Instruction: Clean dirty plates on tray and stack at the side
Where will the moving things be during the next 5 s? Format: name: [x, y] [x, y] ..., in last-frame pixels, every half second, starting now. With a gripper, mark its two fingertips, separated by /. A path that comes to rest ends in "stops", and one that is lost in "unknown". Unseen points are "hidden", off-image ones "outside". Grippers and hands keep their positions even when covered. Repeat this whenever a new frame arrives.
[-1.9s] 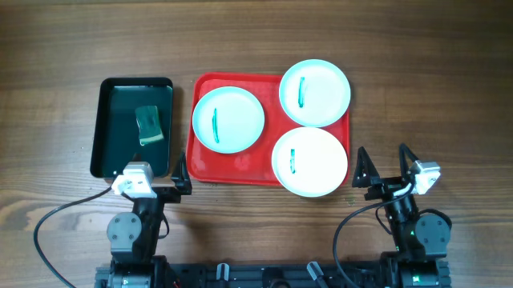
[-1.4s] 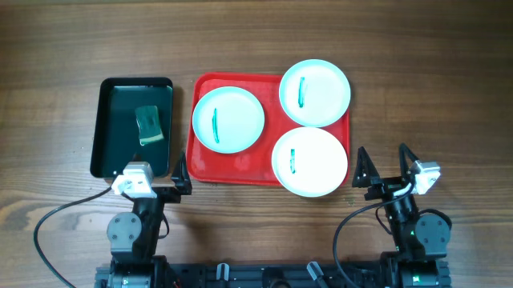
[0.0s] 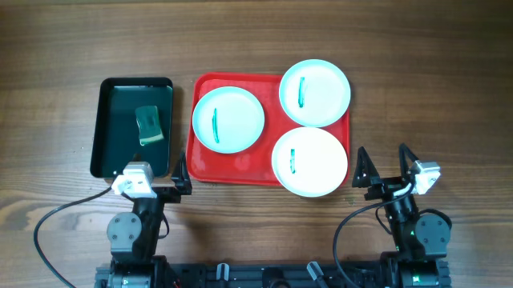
robot's left gripper: [140, 153]/[181, 152] [138, 150]/[179, 150] [138, 146]/[179, 145] [131, 125]/[174, 120] [135, 127]/[179, 121] [142, 117]/[184, 111] [100, 145]/[136, 118] [101, 141]/[137, 115] [105, 138]/[142, 116] [108, 131]/[142, 111] [117, 135]/[151, 118]
robot's right gripper: [362, 148]/[400, 144] [362, 147]/[399, 145] [358, 144]/[397, 138] [349, 123]/[387, 115] [347, 108]/[385, 104] [319, 99]/[352, 97] [284, 95]/[305, 96] [258, 106]/[270, 106] [261, 112]/[269, 112] [259, 120]/[260, 120] [260, 120]/[260, 120]

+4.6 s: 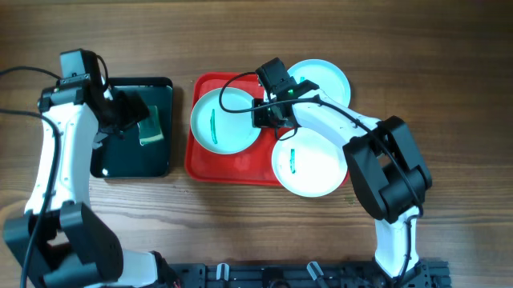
green sponge: [149, 125] [149, 125] [149, 125] [149, 125] [149, 125] [149, 125] [158, 117] [197, 112] [216, 131] [225, 140] [212, 125]
robot's left gripper: [111, 134]/[144, 114] [117, 134]/[151, 117] [126, 130]/[152, 119] [138, 122]/[149, 118] [145, 125]/[154, 123] [150, 122]/[150, 122] [145, 113]/[145, 113] [205, 107]/[205, 107] [219, 125]/[219, 125] [224, 141]/[224, 141] [204, 124]/[204, 124]

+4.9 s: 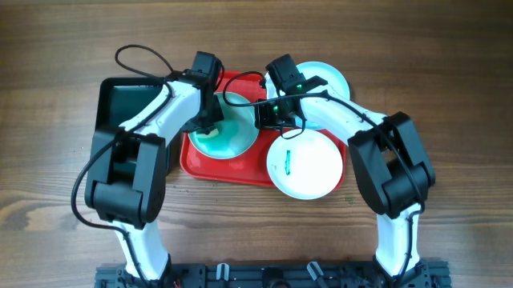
green sponge: [207, 126] [232, 121] [215, 125] [210, 120] [186, 119] [150, 121] [138, 118] [165, 110] [193, 102] [197, 99] [214, 113]
pale green plate: [224, 126] [227, 126] [225, 131] [225, 129] [231, 117] [239, 98] [242, 92] [237, 108] [232, 123] [232, 125] [232, 115]
robot's left gripper: [202, 123]/[202, 123] [235, 121]/[235, 121] [215, 124]/[215, 124] [223, 115]/[223, 115] [163, 98]/[163, 98] [118, 108]/[119, 108] [122, 116]/[123, 116] [131, 113]/[131, 113] [190, 92]/[191, 92] [193, 92]/[193, 92] [202, 117]/[202, 117]
robot's right gripper: [258, 124]/[258, 124] [261, 124]/[261, 124] [259, 125]/[259, 125] [259, 125]/[259, 125] [261, 125]/[261, 125] [270, 99]/[270, 99] [263, 84]/[264, 84] [276, 100]/[276, 100] [259, 114]/[270, 115] [260, 108]/[265, 108] [264, 117]/[264, 117]

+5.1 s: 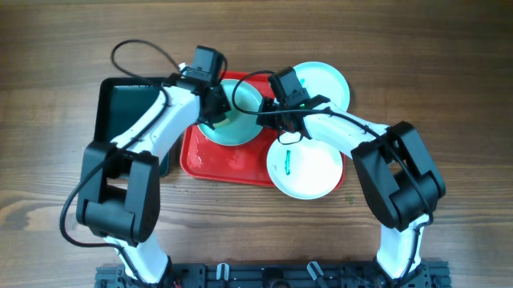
green sponge: [219, 116] [222, 130] hidden [232, 121] [176, 111] [135, 118] stops
pale green plate: [232, 112] [232, 114] [232, 114] [232, 116] [234, 115] [243, 95] [236, 98] [338, 76] [396, 118] [403, 122] [404, 122]
robot's left gripper: [212, 110]/[212, 110] [216, 124]/[216, 124] [207, 115]/[207, 115] [230, 112]/[230, 112] [154, 94]/[154, 94] [127, 108]/[127, 108] stops
robot's right gripper: [264, 117]/[264, 117] [264, 117]/[264, 117] [264, 117]/[264, 118] [264, 118]/[264, 118] [267, 119]/[268, 119] [272, 92]/[273, 92] [260, 97]/[260, 97] [377, 82]/[377, 82] [432, 134]/[432, 134] [368, 106]/[390, 113] [336, 130]/[352, 130]

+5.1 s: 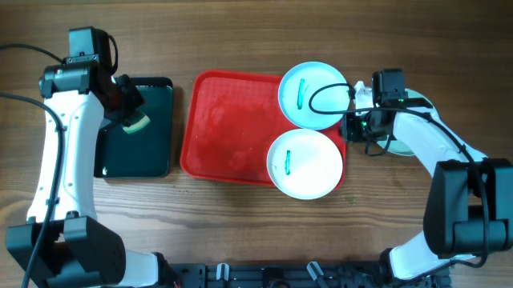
green sponge: [135, 120] [135, 120] [135, 120] [134, 118] [138, 118] [142, 117] [145, 117] [145, 117] [145, 117] [149, 114] [172, 112]
white plate: [305, 164] [305, 163] [306, 161] [306, 161] [308, 162] [309, 163] [310, 164] [304, 165] [275, 165] [240, 141] [236, 139]
robot's left gripper: [128, 111]/[128, 110] [128, 111]/[128, 111] [128, 110]/[128, 110] [128, 108]/[128, 108] [138, 107]/[138, 107] [141, 107]/[141, 107] [141, 106]/[141, 106] [141, 106]/[141, 106] [141, 106]/[141, 106] [142, 106]/[142, 106] [179, 101]/[179, 101]
robot's right gripper: [340, 132]/[351, 133] [345, 128]/[345, 128] [344, 117]/[345, 117] [339, 122]/[356, 122] [330, 163]/[340, 165] [339, 164]/[346, 166] [347, 170]/[350, 171] [345, 168]/[345, 168] [302, 160]/[302, 160] [271, 138]/[271, 138] [263, 129]/[273, 131]

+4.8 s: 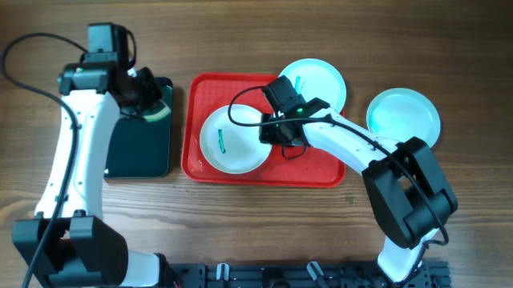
green sponge: [155, 110] [197, 116] [214, 122] [232, 144] [213, 133] [241, 126] [212, 140] [237, 132] [195, 113] stops
white plate: [236, 139] [236, 139] [232, 131] [233, 134] [230, 130] [232, 132] [228, 142] [229, 129] [232, 137] [269, 114] [267, 113]
robot's left gripper: [152, 98]/[152, 98] [195, 107]/[195, 107] [214, 114]/[214, 114] [234, 143]/[234, 143] [209, 130]/[209, 130] [243, 123]/[243, 123] [212, 140]/[212, 140] [235, 126]/[235, 126] [189, 102]/[189, 102] stops
robot's right gripper: [262, 134]/[274, 136] [269, 131]/[271, 132] [267, 132]/[268, 132] [267, 132]/[268, 132] [265, 132]/[265, 132] [265, 132]/[265, 132] [262, 134]/[262, 134] [264, 131]/[264, 131] [267, 135]/[268, 135] [305, 118]/[305, 118] [300, 115]/[300, 114]

